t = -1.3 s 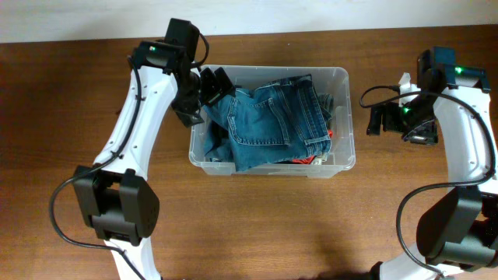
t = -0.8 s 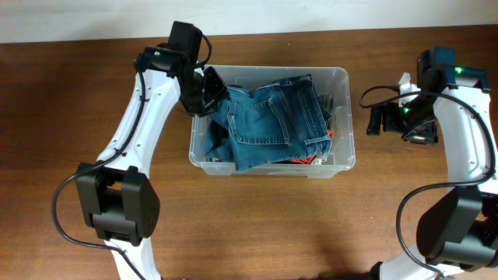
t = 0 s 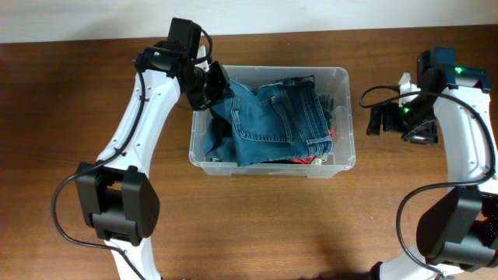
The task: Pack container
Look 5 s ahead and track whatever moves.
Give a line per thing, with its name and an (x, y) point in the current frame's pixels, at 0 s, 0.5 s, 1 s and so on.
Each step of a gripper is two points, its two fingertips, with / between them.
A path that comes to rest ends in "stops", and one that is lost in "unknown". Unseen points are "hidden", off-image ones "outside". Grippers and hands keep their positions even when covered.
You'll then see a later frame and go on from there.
robot's left gripper: (232, 93)/(233, 93) (224, 102)/(227, 102) (191, 102)/(228, 99) (234, 122)/(234, 122) (233, 140)/(233, 140) (254, 118)/(254, 118) (203, 98)/(242, 88) (205, 116)/(240, 105) (221, 106)/(225, 105) (231, 89)/(236, 89) (253, 68)/(258, 70)

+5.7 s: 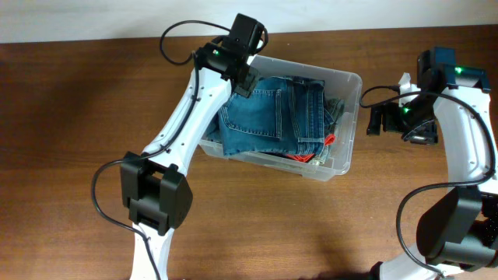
robot's left gripper: (215, 65)/(243, 80) (233, 109)/(233, 109) (238, 138)/(238, 138) (237, 129)/(237, 129) (240, 128)/(240, 128) (257, 102)/(257, 102) (275, 130)/(275, 130) (244, 82)/(244, 82) (74, 102)/(110, 89) (55, 113)/(115, 91) (146, 109)/(146, 109)

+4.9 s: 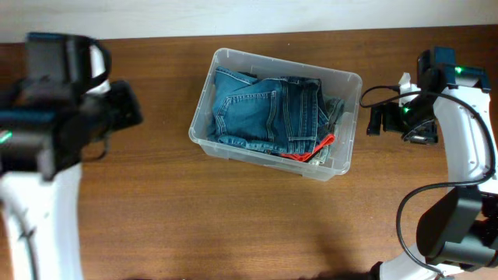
robot's left gripper: (129, 107)/(129, 107) (188, 139)/(206, 132) (197, 147)/(213, 140) (200, 144)/(209, 139) (204, 149)/(208, 147) (209, 126)/(209, 126) (206, 132)/(206, 132) (218, 144)/(218, 144) (221, 150)/(221, 150) (199, 131)/(199, 131) (128, 195)/(128, 195)
robot's right gripper: (368, 132)/(406, 140) (368, 132)/(406, 140) (368, 132)/(406, 140) (368, 132)/(406, 140) (368, 132)/(406, 140) (368, 133)/(406, 140) (368, 132)/(406, 140) (368, 132)/(406, 140) (368, 132)/(406, 140) (368, 132)/(406, 140) (349, 123)/(379, 128)

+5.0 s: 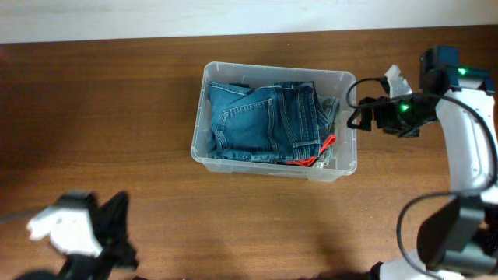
robot's left gripper: (128, 195)/(128, 195) (112, 205)/(112, 205) (112, 198)/(112, 198) (97, 205)/(97, 205) (96, 256)/(98, 256) (81, 253)/(131, 251) (139, 181)/(188, 200) (171, 177)/(211, 194) (175, 181)/(213, 196) (157, 171)/(200, 181) (160, 179)/(200, 187)
robot's right gripper: (349, 123)/(379, 128) (399, 189)/(459, 180) outside outside/(473, 275) (403, 278)/(454, 270) (402, 277)/(450, 268) (371, 211)/(416, 192) (332, 188)/(368, 176) (329, 187)/(364, 182) (341, 178)/(378, 178) (341, 178)/(377, 178)

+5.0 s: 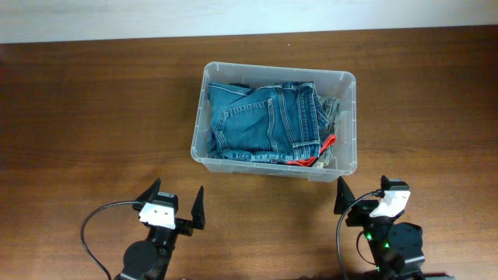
robot's left gripper: (160, 179)/(200, 187) (163, 182)/(203, 190) (159, 171)/(201, 178) (158, 174)/(198, 180) (159, 183)/(198, 188) (154, 182)/(194, 185) (90, 194)/(130, 176) (102, 188)/(144, 175) stops
robot's right gripper: (341, 178)/(377, 178) (338, 182)/(378, 175) (336, 180)/(375, 174) (335, 171)/(374, 166) (330, 189)/(367, 183) (332, 183)/(370, 176) (349, 178)/(388, 177) stops

